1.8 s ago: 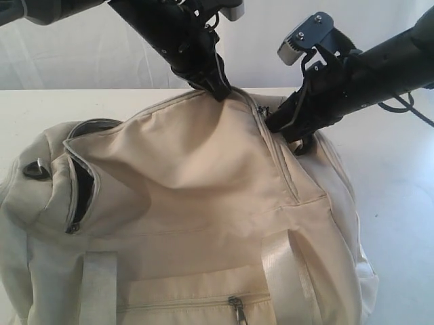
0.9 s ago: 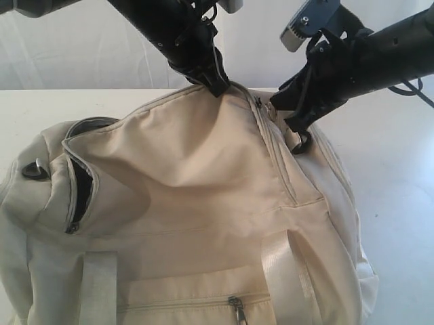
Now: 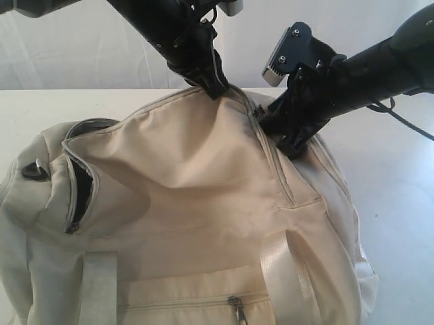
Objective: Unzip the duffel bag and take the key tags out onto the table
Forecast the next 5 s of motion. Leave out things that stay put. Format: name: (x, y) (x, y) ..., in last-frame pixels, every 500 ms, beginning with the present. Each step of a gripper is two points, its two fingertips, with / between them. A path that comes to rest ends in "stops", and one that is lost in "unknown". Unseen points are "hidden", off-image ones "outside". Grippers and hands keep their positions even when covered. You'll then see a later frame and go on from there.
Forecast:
robot's left gripper: (225, 84)/(229, 87) (225, 84)/(228, 87) (227, 81)/(231, 84) (225, 81)/(229, 83) (216, 78)/(227, 85) (168, 65)/(190, 80) (87, 110)/(103, 120) (29, 240)/(31, 242) (38, 234)/(40, 237) (46, 246)/(48, 248) (45, 247)/(48, 249)
robot's right gripper: (261, 132)/(271, 114) (275, 103)/(275, 102) (282, 141)/(282, 141) (327, 249)/(327, 248) (304, 246)/(329, 224) (312, 190)/(338, 165) (332, 212)/(348, 194) (330, 183)/(330, 183) (288, 71)/(288, 71) (185, 98)/(192, 73) (195, 116)/(196, 115)

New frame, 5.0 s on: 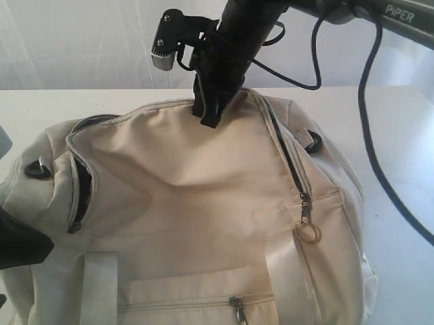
beige duffel bag: (188, 218) (186, 200) (187, 217) (187, 219) stops
robot's left gripper: (45, 247)/(48, 249) (41, 242)/(43, 244) (8, 224)/(11, 225) (33, 166)/(36, 167) (118, 113)/(120, 114) (164, 182)/(166, 184) (181, 184)/(182, 186) (188, 155)/(206, 199) (183, 225)/(183, 227) (119, 244)/(120, 247) outside
robot's right gripper: (195, 116)/(196, 115) (173, 70)/(174, 69) (257, 315)/(258, 312) outside outside outside outside outside outside outside outside

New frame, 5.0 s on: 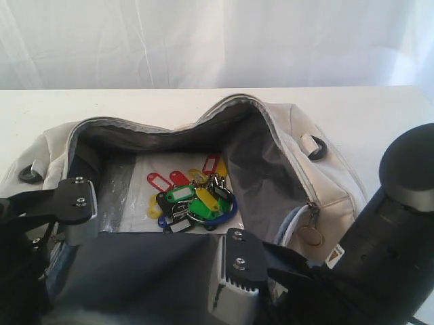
robot's left gripper: outside (69, 257)/(84, 305) (67, 247)/(81, 297) (64, 321)/outside (40, 174)/(52, 191) (53, 216)/(55, 218) (59, 219)/(61, 221) (60, 220)/(62, 222) (66, 219)/(68, 221) stops
robot's right gripper: outside outside outside (292, 322)/(303, 300) (207, 107)/(207, 107) (198, 157)/(198, 157) (189, 197)/(207, 183) (192, 205)/(208, 175) (189, 215)/(200, 185) (185, 191)/(192, 156) (195, 219)/(201, 190)

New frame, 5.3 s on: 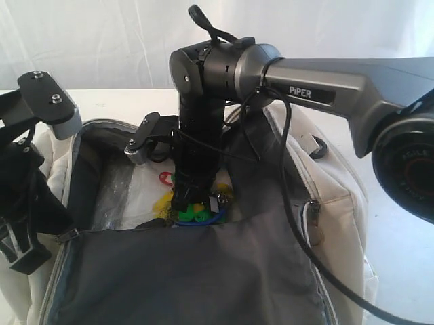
ring of colourful key tags: (191, 202) (188, 198) (188, 199) (187, 199) (187, 199) (188, 198) (187, 185) (187, 163) (185, 131) (210, 100) (258, 72)
robot's right gripper: (193, 206)/(197, 196) (180, 165)/(184, 156) (165, 171)/(173, 159) (184, 179)/(198, 153) (191, 200)/(203, 177) (199, 202)/(205, 192) (193, 171)/(198, 162) (190, 140)/(195, 132) (186, 82)/(192, 73) (191, 88)/(197, 80) (251, 48)/(258, 39)

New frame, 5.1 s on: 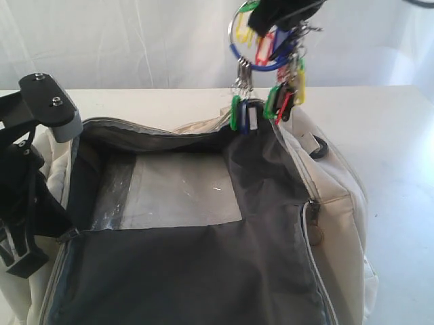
ring of colourful key tags: (268, 66) (378, 64) (391, 215) (394, 222) (397, 228) stops
robot's left gripper: (66, 222)/(68, 224) (66, 222)/(68, 224) (65, 222)/(67, 224) (65, 222)/(67, 224) (65, 222)/(67, 224) (69, 231)/(71, 234) (75, 224)/(77, 227) outside outside outside outside
robot's right gripper: (278, 26)/(287, 17) (400, 25)/(411, 18) (401, 190)/(411, 187) (380, 217)/(405, 213) (402, 139)/(426, 136) (425, 110)/(425, 110) (428, 107)/(428, 107) (428, 107)/(428, 107) (428, 108)/(428, 108) stops

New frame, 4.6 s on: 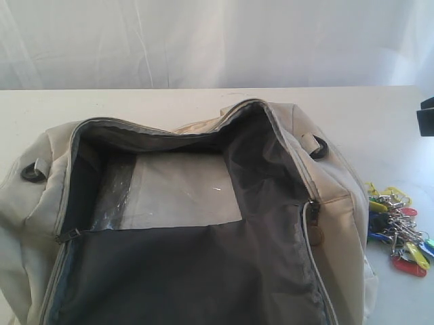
robot's right gripper: (427, 110)/(427, 110) (427, 110)/(427, 110) (427, 110)/(427, 110) (427, 110)/(427, 110) (424, 105)/(424, 105) outside outside outside outside stops

